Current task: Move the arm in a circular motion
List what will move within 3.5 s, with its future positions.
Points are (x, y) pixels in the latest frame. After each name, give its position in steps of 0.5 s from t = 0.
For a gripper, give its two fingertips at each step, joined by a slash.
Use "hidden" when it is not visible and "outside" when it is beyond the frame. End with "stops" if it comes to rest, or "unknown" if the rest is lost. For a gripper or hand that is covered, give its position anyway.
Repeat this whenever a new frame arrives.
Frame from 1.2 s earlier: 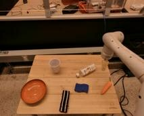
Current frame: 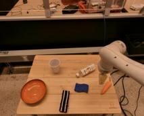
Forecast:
robot's right gripper: (100, 83)/(97, 67) (85, 85)/(79, 68) (72, 76)/(63, 60) (74, 62)/(67, 49) (86, 57)/(80, 46) (98, 63)/(92, 52) (103, 73)/(98, 60) (105, 82)/(101, 66)

